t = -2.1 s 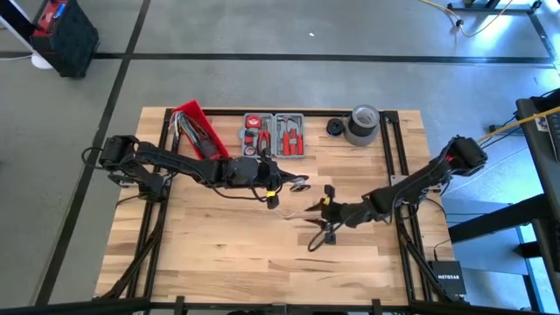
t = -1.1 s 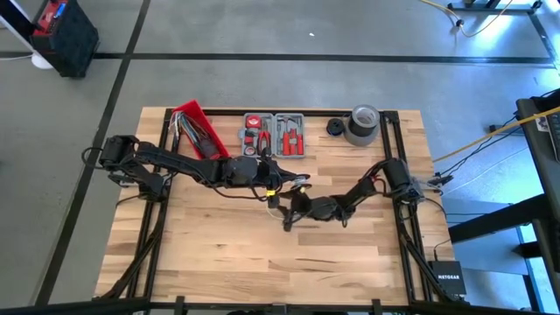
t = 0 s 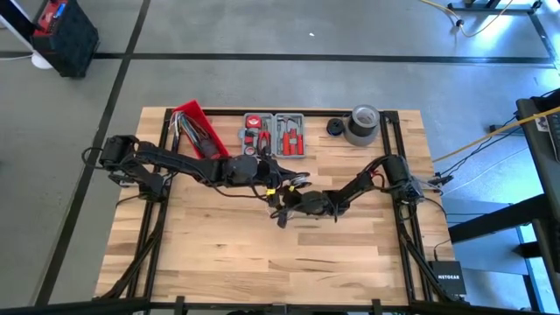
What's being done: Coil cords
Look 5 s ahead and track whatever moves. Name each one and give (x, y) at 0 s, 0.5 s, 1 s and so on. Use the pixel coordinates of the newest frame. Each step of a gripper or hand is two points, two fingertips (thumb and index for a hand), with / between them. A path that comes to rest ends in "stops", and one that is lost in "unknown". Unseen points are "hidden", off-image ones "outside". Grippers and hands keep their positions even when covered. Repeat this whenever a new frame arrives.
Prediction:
robot's right gripper: (264, 199)/(266, 191) (266, 197)/(266, 196) (289, 198)/(289, 197) (315, 181)/(316, 181) (312, 186)/(312, 185) (292, 186)/(292, 185) (289, 190)/(289, 189) (290, 190)/(290, 189) (299, 200)/(300, 193) (297, 203)/(299, 197) (289, 198)/(292, 192)

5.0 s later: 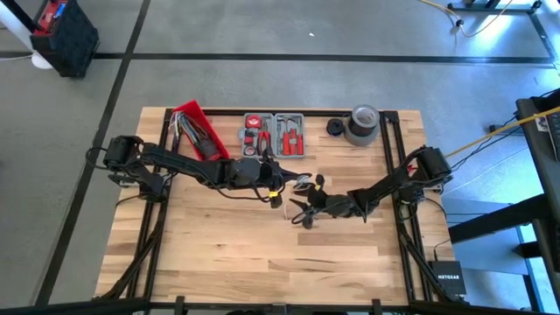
robot's right gripper: (289, 198)/(292, 192) (297, 191)/(297, 190) (309, 188)/(309, 188) (293, 196)/(296, 188) (291, 188)/(292, 186) (306, 186)/(307, 185) (307, 192)/(307, 192) (301, 186)/(301, 186) (291, 184)/(291, 184) (290, 190)/(292, 181) (302, 197)/(303, 186)

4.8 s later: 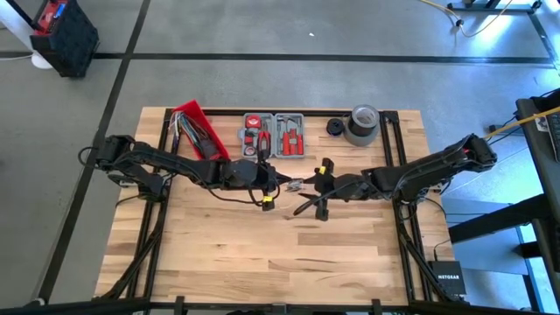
black cord spool: (294, 186) (295, 187) (293, 187) (291, 186) (291, 185) (291, 186) (292, 186) (292, 186) (292, 185) (292, 184) (296, 174)
passerby's right hand: outside outside (69, 126)/(74, 133) (176, 61)/(180, 67) (281, 30)/(285, 36) (382, 6)/(387, 12) (463, 34)/(466, 41) outside outside outside outside
robot's left gripper: (291, 180)/(291, 180) (293, 183)/(293, 183) (290, 187)/(290, 187) (288, 191)/(288, 195) (293, 182)/(294, 189) (290, 181)/(291, 187) (290, 179)/(291, 184) (293, 191)/(292, 197) (286, 189)/(284, 194) (288, 185)/(287, 190) (288, 187)/(288, 187)
robot's right gripper: (299, 193)/(300, 182) (298, 197)/(300, 186) (298, 194)/(300, 185) (300, 195)/(302, 185) (307, 188)/(310, 179) (302, 182)/(304, 172) (301, 180)/(304, 171) (304, 181)/(306, 172) stops

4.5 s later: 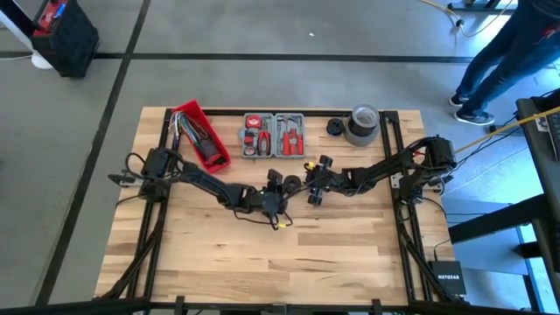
black cord spool: (292, 184) (296, 174) (300, 165) (300, 158) (299, 158) (300, 160) stops
thin white cord: (297, 187) (298, 180) (300, 173) (299, 170) (297, 170) (297, 171) stops
robot's left gripper: (288, 185)/(287, 190) (288, 187)/(288, 187) (290, 167)/(290, 167) (290, 153)/(290, 153) (290, 157)/(290, 157) (289, 157)/(290, 157) (290, 159)/(290, 159) (292, 162)/(292, 162) (288, 157)/(289, 157) (292, 161)/(292, 161) (291, 162)/(292, 162)
robot's right gripper: (303, 182)/(306, 173) (306, 183)/(308, 174) (309, 179)/(312, 168) (297, 174)/(299, 163) (287, 177)/(290, 166) (287, 180)/(291, 169) (289, 178)/(293, 167) (287, 180)/(291, 169) (291, 175)/(295, 165) (284, 181)/(287, 170) (283, 181)/(286, 170)

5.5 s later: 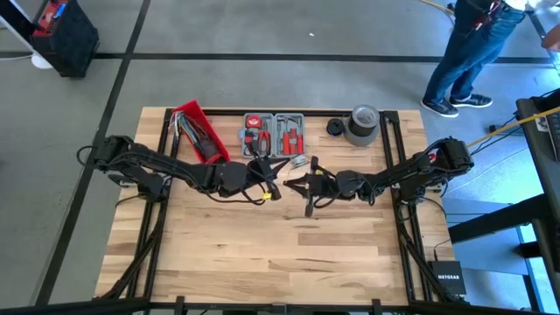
thin white cord: (293, 175) (297, 179) (299, 176) (297, 178) (296, 180) (293, 182) (290, 186) (286, 191) (283, 192) (284, 193) (294, 188)
robot's left gripper: (289, 158)/(289, 159) (288, 160)/(288, 160) (290, 156)/(290, 157) (286, 153)/(287, 153) (280, 157)/(280, 157) (279, 161)/(280, 162) stops
robot's right gripper: (283, 183)/(284, 182) (301, 179)/(301, 179) (303, 181)/(303, 181) (287, 213)/(287, 212) (322, 167)/(322, 166) (297, 200)/(297, 195) (294, 189)/(296, 177) (279, 186)/(283, 175) (280, 179)/(284, 170) (278, 185)/(278, 184) (298, 179)/(298, 179)

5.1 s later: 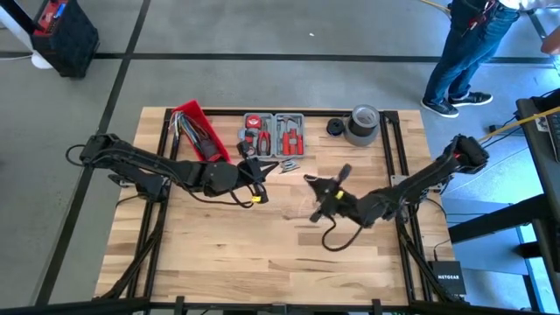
thin white cord: (297, 187) (293, 179) (290, 185) (294, 181) (294, 177) (281, 187) (280, 186) (281, 182) (282, 184) (285, 188) (285, 193)
robot's right gripper: (305, 175)/(305, 175) (295, 178)/(295, 178) (276, 211)/(276, 211) (302, 188)/(302, 187) (315, 168)/(316, 167) (313, 195)/(314, 186) (280, 186)/(282, 177) (276, 178)/(279, 170) (273, 191)/(273, 191) (306, 183)/(306, 183) (295, 192)/(295, 191)

